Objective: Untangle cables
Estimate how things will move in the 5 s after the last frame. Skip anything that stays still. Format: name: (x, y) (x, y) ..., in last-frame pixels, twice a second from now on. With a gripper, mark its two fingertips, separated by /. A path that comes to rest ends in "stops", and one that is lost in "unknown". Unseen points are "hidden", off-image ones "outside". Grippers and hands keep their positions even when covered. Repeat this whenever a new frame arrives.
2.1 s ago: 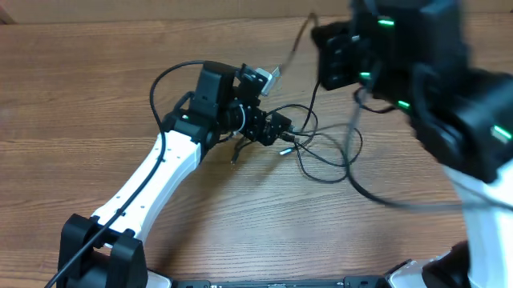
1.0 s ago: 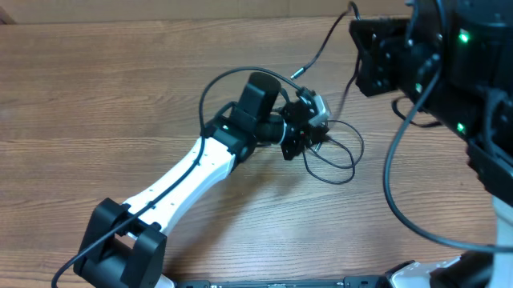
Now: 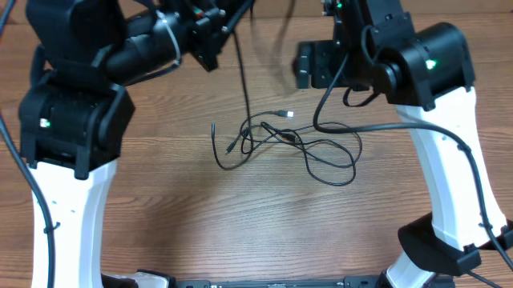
black cable: (247, 84) (220, 84) (219, 81) (256, 72) (354, 57) (452, 42) (494, 34) (496, 39) (494, 46) stops
robot's left gripper: outside outside outside (197, 4)/outside (245, 18)/(290, 45) outside/(317, 34) (264, 6)/(308, 45) (262, 27)/(302, 65) (246, 25)/(289, 58) (227, 26)/(272, 55) (180, 16)/(230, 33)
robot's right gripper: (294, 68)/(341, 64) (265, 61)/(304, 43) (220, 51)/(241, 14) outside outside outside outside outside (380, 5)/(412, 17) (320, 75)/(348, 90) (288, 106)/(311, 130)

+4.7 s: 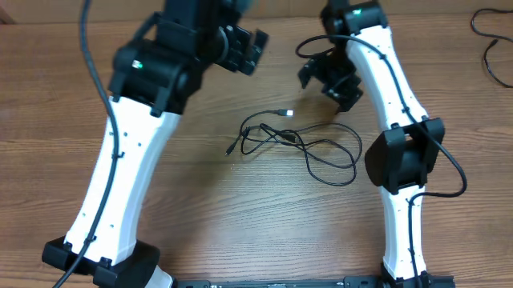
black cable with thick plugs: (303, 148) (302, 148) (293, 143) (269, 108) (289, 94) (298, 94) (300, 98) (301, 105) (299, 120) (298, 125) (298, 125)
thin black USB cable: (293, 138) (293, 138) (288, 132) (277, 98) (305, 58) (317, 59) (319, 65) (308, 68) (247, 58) (190, 40) (196, 38)
robot's left gripper: (205, 13)/(254, 35) (177, 22)/(226, 37) (176, 24)/(225, 39) (189, 34)/(234, 48) (238, 14)/(270, 30) outside/(285, 3) outside outside (230, 2)/(230, 2) outside outside
robot's right gripper: (304, 90)/(334, 112) (284, 114)/(304, 139) (286, 136)/(291, 142) (288, 74)/(288, 74) (307, 5)/(307, 5) outside (323, 5)/(323, 5) (320, 12)/(320, 12) outside (336, 1)/outside (317, 10)/(350, 33)

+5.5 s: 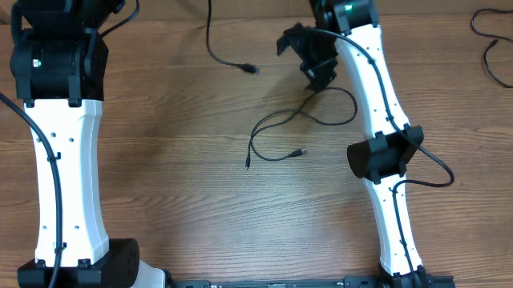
black cable with thick plugs: (298, 125) (298, 125) (298, 125) (297, 117) (327, 77) (401, 36) (497, 22) (494, 122) (478, 126) (478, 137) (477, 141)
thin black USB cable: (216, 40) (190, 50) (191, 51) (195, 52) (186, 60) (178, 70) (189, 66) (184, 75) (185, 83) (185, 83) (200, 68)
robot's left gripper: outside outside outside outside outside outside outside outside (160, 10)/(160, 10) (160, 10)/(161, 10) outside
robot's right gripper: (282, 60)/(306, 90) (289, 87)/(304, 117) (293, 107)/(305, 129) (300, 110)/(300, 110) (345, 15)/(345, 15) outside outside outside outside (509, 116)/outside (505, 13)/outside

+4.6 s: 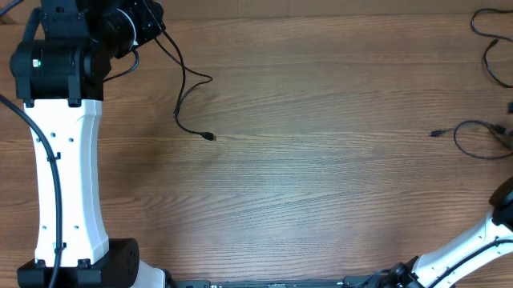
thin black USB cable: (184, 83) (204, 64) (242, 66) (280, 67) (323, 67) (373, 64) (455, 96) (475, 130) (449, 160) (446, 169) (446, 174)
robot's left gripper: (160, 10)/(160, 10) outside outside outside outside outside (179, 28)/(215, 14) (165, 4)/outside (165, 16)/(208, 5) (175, 21)/(217, 11) (175, 37)/(218, 28)
robot's right gripper: outside (468, 12)/(491, 29) (310, 49)/(331, 28) (300, 39)/(300, 38) (382, 0)/(383, 0) outside outside outside outside outside (494, 108)/(499, 147)

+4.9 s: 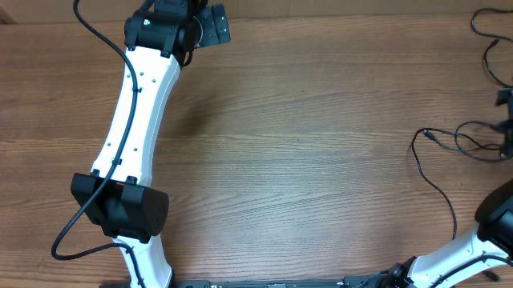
thin black USB cable: (446, 174) (446, 174) (459, 149) (473, 124) (475, 107) (481, 156) (468, 134) (421, 83) (374, 100) (321, 118) (299, 132)
robot's left gripper: (175, 35)/(218, 25) (175, 43)/(217, 34) (175, 45)/(217, 37) (175, 46)/(217, 37) (175, 46)/(217, 37) (175, 46)/(217, 37) (174, 47)/(217, 38) (177, 55)/(218, 47) stops
robot's right gripper: (499, 105)/(505, 144) (493, 112)/(499, 150) (495, 135)/(495, 136) outside outside outside outside outside (436, 42)/(436, 42) (346, 66)/(346, 66) (345, 66)/(372, 87)

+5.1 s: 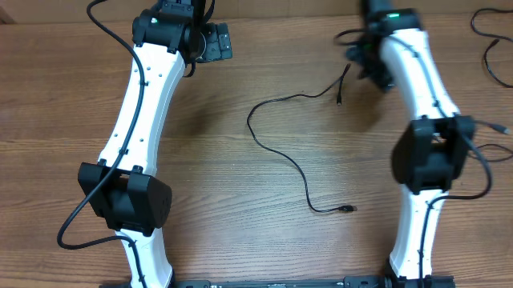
black cable with thick plugs: (477, 142) (477, 142) (477, 142) (477, 142) (477, 141) (473, 124) (467, 103) stops
robot's right gripper: (369, 61)/(393, 85) (470, 100)/(470, 100) outside (510, 160)/(510, 160) outside outside (503, 118)/(503, 118) (497, 116)/(497, 116) (413, 82)/(416, 92) (289, 95)/(320, 89) (252, 132)/(278, 118)

